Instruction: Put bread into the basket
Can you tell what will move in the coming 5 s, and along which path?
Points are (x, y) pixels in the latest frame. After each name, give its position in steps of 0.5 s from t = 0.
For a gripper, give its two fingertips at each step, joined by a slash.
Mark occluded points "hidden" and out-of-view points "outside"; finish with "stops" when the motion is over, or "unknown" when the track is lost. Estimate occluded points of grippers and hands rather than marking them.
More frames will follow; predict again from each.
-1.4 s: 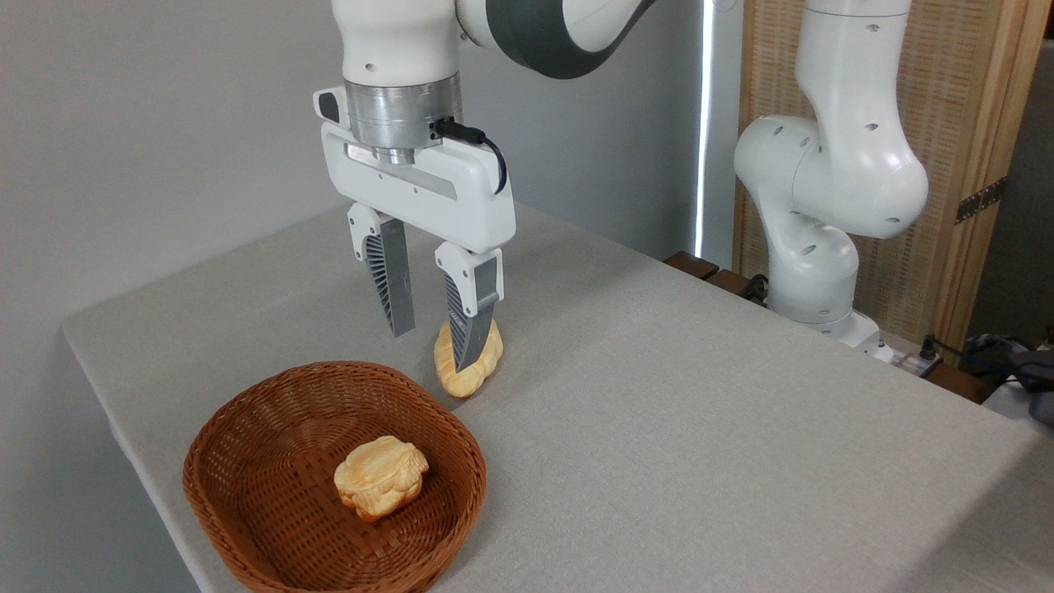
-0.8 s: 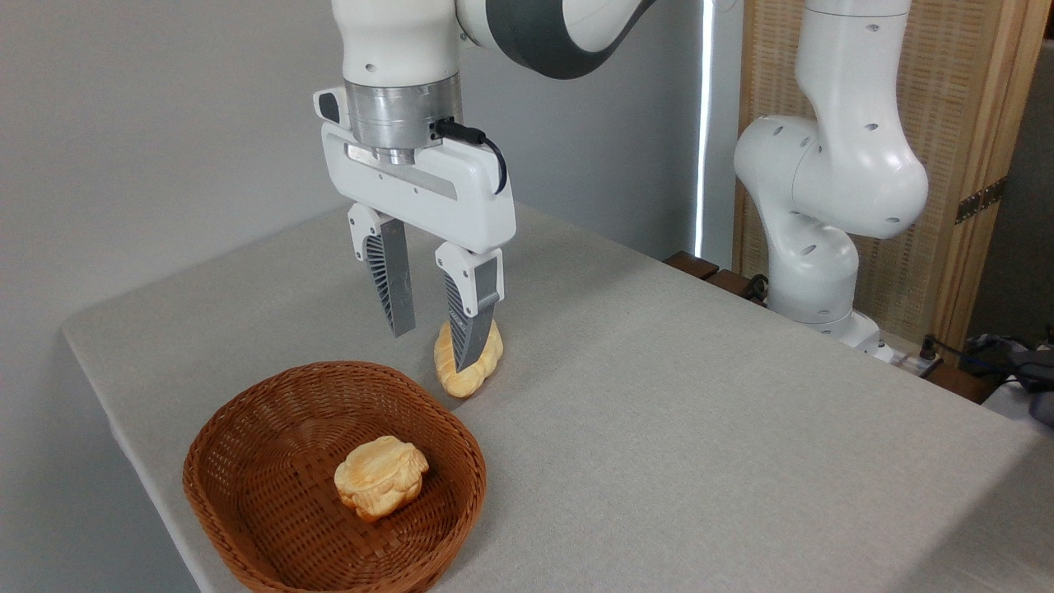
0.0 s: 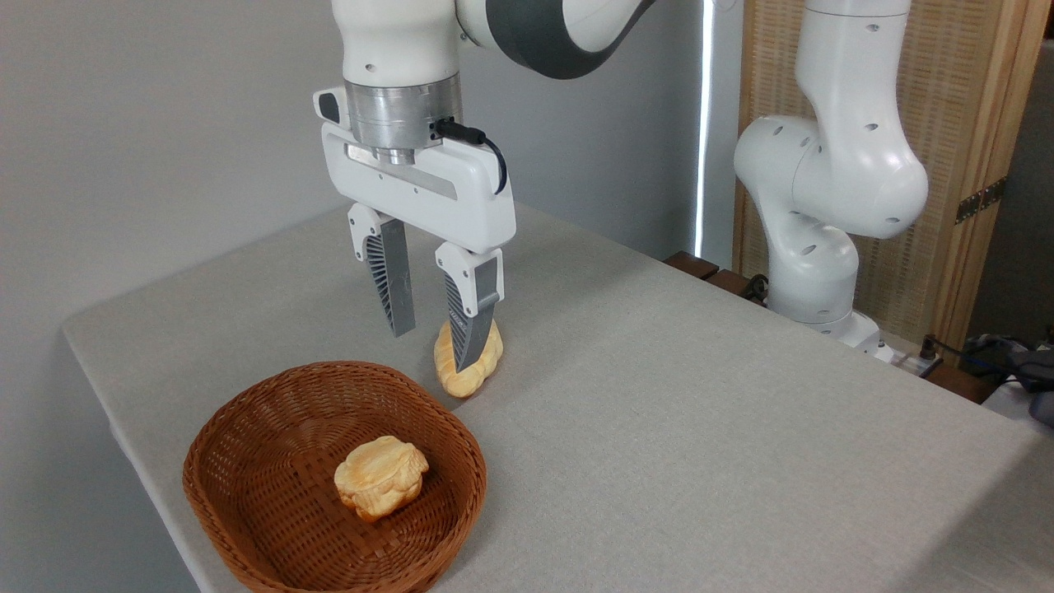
long braided bread loaf: (468, 348) (468, 348) (468, 348) (468, 348) (468, 348) (468, 348) (468, 349) (467, 350) (466, 351) (465, 348) (442, 326)
white gripper with grey fingers: (403, 333)/(461, 369) (420, 337)/(478, 371) (427, 338)/(492, 364) (427, 343)/(496, 363) (427, 352)/(494, 369) (427, 361)/(492, 376) (432, 367)/(491, 378) (436, 368)/(486, 377) (438, 366)/(479, 373) (439, 362)/(474, 368) (416, 334)/(452, 345)

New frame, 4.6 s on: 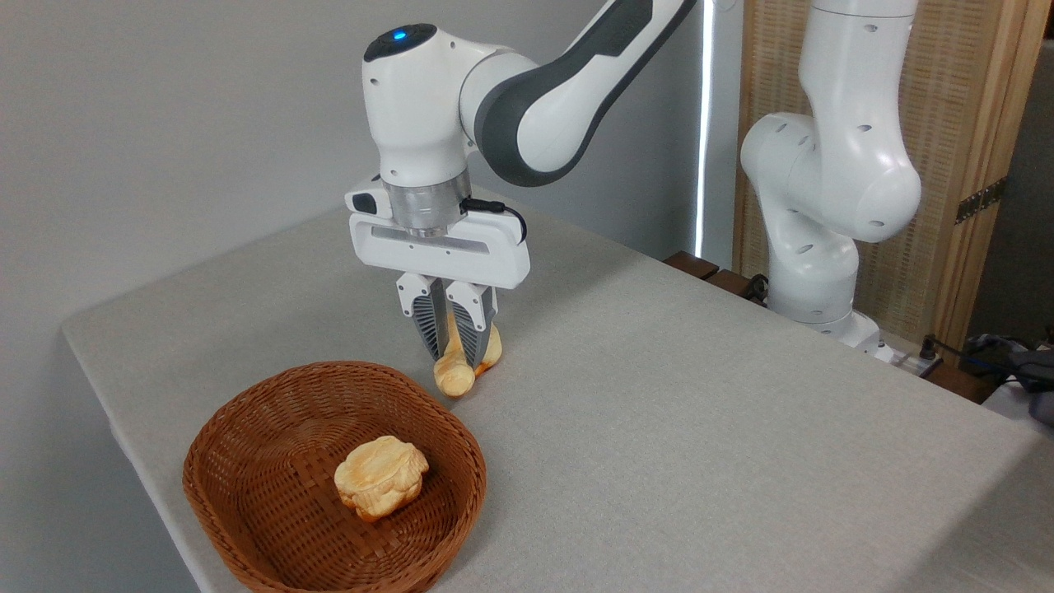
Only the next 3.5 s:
long braided bread loaf: (464, 348) (436, 321) (389, 300) (345, 356) (327, 404) (308, 427) (275, 460) (255, 479)
white gripper with grey fingers: (440, 361)/(473, 367) (410, 328)/(446, 339) (361, 301)/(399, 318) (314, 359)/(357, 377) (293, 411)/(341, 427) (284, 417)/(341, 436) (278, 404)/(352, 430) (275, 397)/(359, 427)

